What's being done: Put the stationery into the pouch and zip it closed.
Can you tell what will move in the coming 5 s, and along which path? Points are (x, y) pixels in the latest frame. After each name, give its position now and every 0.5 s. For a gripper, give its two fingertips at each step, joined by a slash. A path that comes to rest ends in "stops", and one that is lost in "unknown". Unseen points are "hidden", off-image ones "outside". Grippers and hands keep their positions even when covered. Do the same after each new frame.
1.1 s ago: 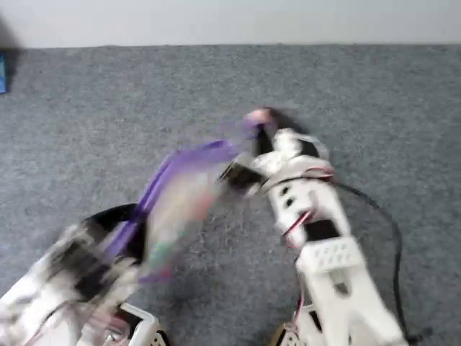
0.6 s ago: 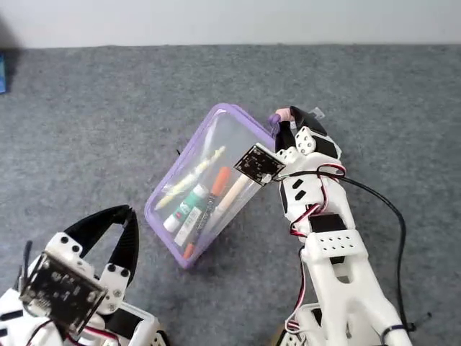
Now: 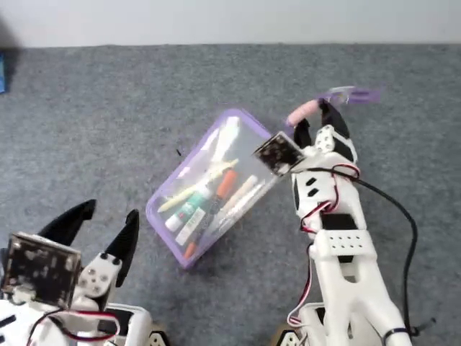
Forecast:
left gripper: (94, 201)/(135, 210) (65, 190)/(110, 192) (65, 179)/(77, 179) (105, 188)/(110, 188) (133, 196)/(137, 197) (145, 212)/(149, 213) (149, 223)/(153, 224) (149, 231)/(153, 231) stops
right gripper: (303, 120)/(321, 100) (328, 111)/(349, 101) (336, 149)/(345, 147) (331, 192)/(337, 191) (317, 219)/(322, 219) (310, 242)/(314, 241) (308, 251)/(312, 250) stops

